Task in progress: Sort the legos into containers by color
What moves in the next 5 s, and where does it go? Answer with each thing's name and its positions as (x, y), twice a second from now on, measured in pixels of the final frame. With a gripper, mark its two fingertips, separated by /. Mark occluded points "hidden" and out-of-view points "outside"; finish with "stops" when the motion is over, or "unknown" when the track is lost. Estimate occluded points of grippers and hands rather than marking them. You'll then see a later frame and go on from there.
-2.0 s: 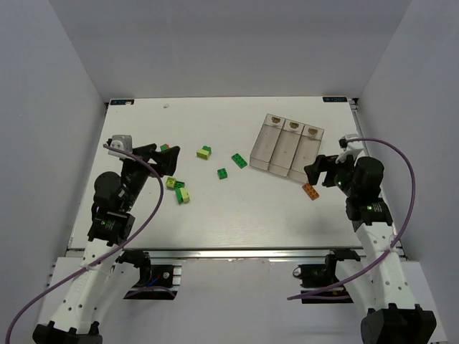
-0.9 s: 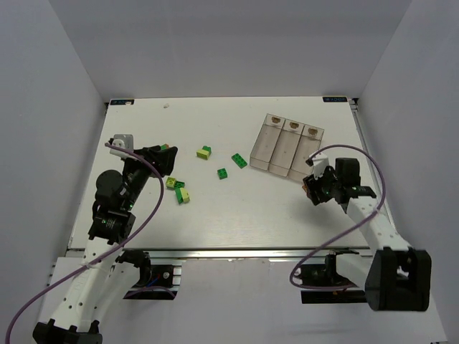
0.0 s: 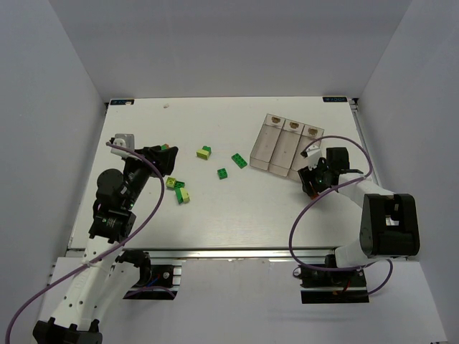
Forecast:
orange flat lego brick: (311, 191) hidden hidden (308, 186) (301, 158) (302, 156) (308, 166) hidden hidden hidden hidden
robot's left gripper: (161, 146)/(176, 147) (161, 146)/(176, 147) (161, 146)/(176, 147) (161, 146)/(176, 147) (161, 146)/(177, 147) (162, 146)/(178, 147) (172, 147)/(172, 147) (164, 157)/(181, 152) (162, 157)/(178, 152) (163, 154)/(176, 151) (166, 154)/(175, 152)
robot's right gripper: (304, 189)/(316, 182) (305, 191)/(315, 185) (307, 193)/(312, 189) (305, 190)/(311, 185) (296, 153)/(301, 151) (294, 151)/(309, 146) (294, 143)/(295, 143) (281, 175)/(289, 166) (281, 174)/(290, 165) stops

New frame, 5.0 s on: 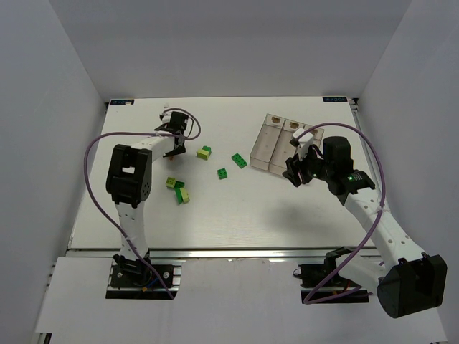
orange flat lego brick: (170, 151) (181, 146) (208, 134) (243, 163) (249, 188) (254, 216) (253, 229) (257, 227) (260, 226) stops
green square lego brick: hidden hidden (204, 130) (242, 157) (251, 181) (258, 210) (255, 223) (257, 221) (263, 219) stops
robot's left gripper: (166, 154)/(175, 152) (171, 154)/(174, 153) (210, 140)/(212, 140) (244, 171)/(244, 173) (248, 197)/(247, 199) (250, 220)/(250, 222) (248, 231)/(247, 234) (251, 230)/(251, 232) (255, 229)/(254, 232) stops
robot's right gripper: (283, 174)/(292, 164) (282, 174)/(292, 164) (268, 185)/(275, 173) (266, 184)/(272, 165) (274, 210)/(273, 183) (274, 222)/(270, 196) (269, 230)/(262, 206) (265, 233)/(258, 210) stops

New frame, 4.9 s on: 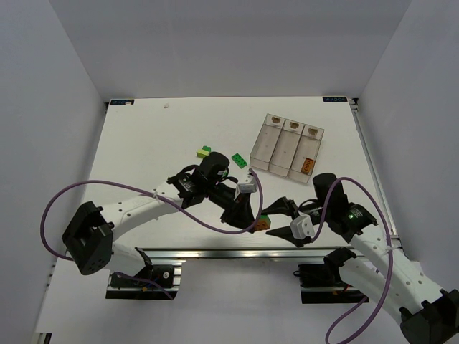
orange flat lego brick: (262, 225) (262, 225) (262, 227) (258, 217) (254, 206) (250, 196) (245, 185) (243, 179) (246, 177) (266, 161) (290, 151)
green square lego brick: (265, 219) (265, 220) (265, 222) hidden hidden hidden hidden hidden (278, 157) (278, 157) hidden
robot's left gripper: (256, 229)/(255, 231) (256, 229)/(255, 232) (256, 230)/(255, 233) (256, 230)/(254, 233) (253, 231)/(252, 233) (248, 201)/(248, 205) (242, 185)/(243, 189) (241, 183)/(242, 186) (243, 184)/(244, 187) (266, 165)/(268, 167) (295, 153)/(298, 154)
robot's right gripper: (265, 232)/(259, 214) (265, 233)/(259, 216) (263, 229)/(260, 218) (263, 225)/(260, 215) (261, 212)/(260, 201) (266, 175)/(269, 165) (274, 140)/(280, 133) (277, 149)/(286, 141) (282, 141)/(292, 133) (318, 113)/(320, 113) (328, 113)/(333, 112)

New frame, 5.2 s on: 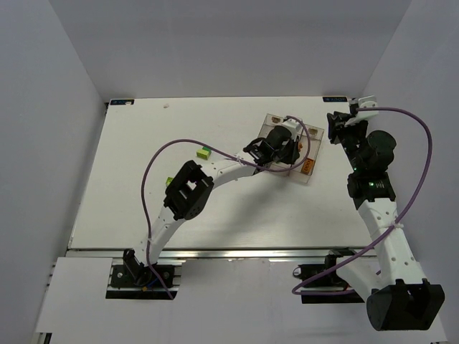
orange flat lego brick: (298, 148) (300, 147) hidden (298, 166) stops
robot's left gripper: (295, 154)/(298, 155) (298, 153)/(301, 155) (299, 154)/(305, 156) (286, 151)/(287, 152) (207, 144)/(221, 145) (205, 149)/(223, 151) (208, 168)/(221, 170) (211, 172)/(226, 173) stops
robot's right gripper: (329, 113)/(334, 112) (327, 113)/(333, 112) (325, 114)/(330, 113) (325, 116)/(332, 114) (294, 140)/(312, 122) (278, 148)/(282, 142) (273, 166)/(285, 152) (275, 162)/(287, 148) stops

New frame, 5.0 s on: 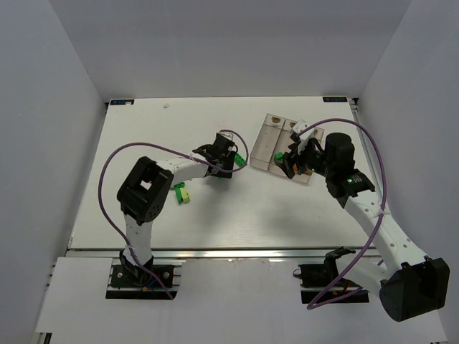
robot's left gripper: (213, 171)/(227, 174) (216, 172)/(226, 174) (230, 159)/(241, 161) (274, 144)/(284, 147) (282, 150)/(292, 152) (277, 149)/(289, 152) (265, 149)/(279, 153) (199, 148)/(221, 148) (190, 158)/(212, 159) (180, 152)/(203, 154) (181, 153)/(204, 155)
robot's right gripper: (275, 161)/(288, 147) (275, 161)/(288, 147) (286, 151)/(286, 151) (296, 141)/(296, 141) (298, 141)/(298, 141) (297, 141)/(299, 140) (295, 143)/(298, 141) (271, 164)/(286, 146) (222, 138)/(232, 123) (229, 154)/(238, 142) (232, 158)/(240, 148)

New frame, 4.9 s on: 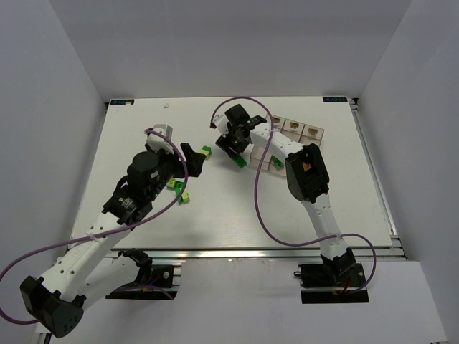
long green lego brick: (239, 161) (239, 161) (240, 161) (233, 155) (265, 144) (276, 145) (284, 150) (287, 159) stops
robot's left gripper: (180, 153)/(203, 155) (181, 154)/(204, 156) (181, 154)/(204, 156) (179, 153)/(202, 155) (180, 153)/(202, 155) (180, 153)/(203, 155) (180, 155)/(203, 157) (191, 159)/(196, 160) (182, 174)/(201, 174) (177, 178)/(189, 176) (174, 193)/(182, 191)
robot's right gripper: (232, 158)/(240, 147) (235, 162)/(242, 152) (234, 164)/(238, 159) (223, 159)/(226, 154) (260, 141)/(265, 138) (272, 139)/(278, 136) (277, 146)/(288, 141) (270, 169)/(282, 153) (276, 176)/(278, 170) stops

